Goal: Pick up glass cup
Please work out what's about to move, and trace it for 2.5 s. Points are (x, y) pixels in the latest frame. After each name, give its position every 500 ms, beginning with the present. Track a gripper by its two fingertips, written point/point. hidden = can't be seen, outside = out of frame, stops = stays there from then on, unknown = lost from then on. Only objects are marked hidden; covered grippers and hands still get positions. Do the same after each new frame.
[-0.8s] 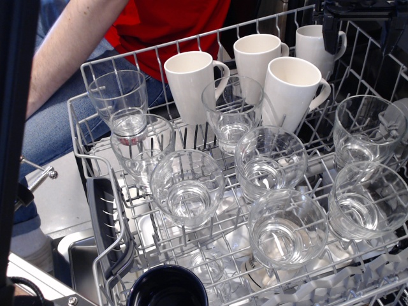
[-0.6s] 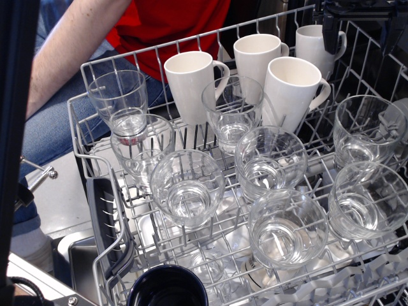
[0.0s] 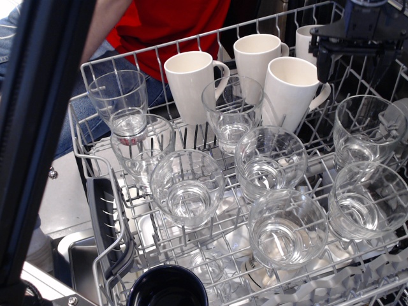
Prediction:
clear glass cup: (368, 133) (368, 133) (368, 133) (369, 133) (364, 135) (360, 136)
black robot gripper: (323, 83)/(374, 85) (322, 110)/(365, 111) (325, 128)/(360, 127) (327, 147)/(354, 142) (329, 143)/(347, 140) (330, 136)/(341, 135)

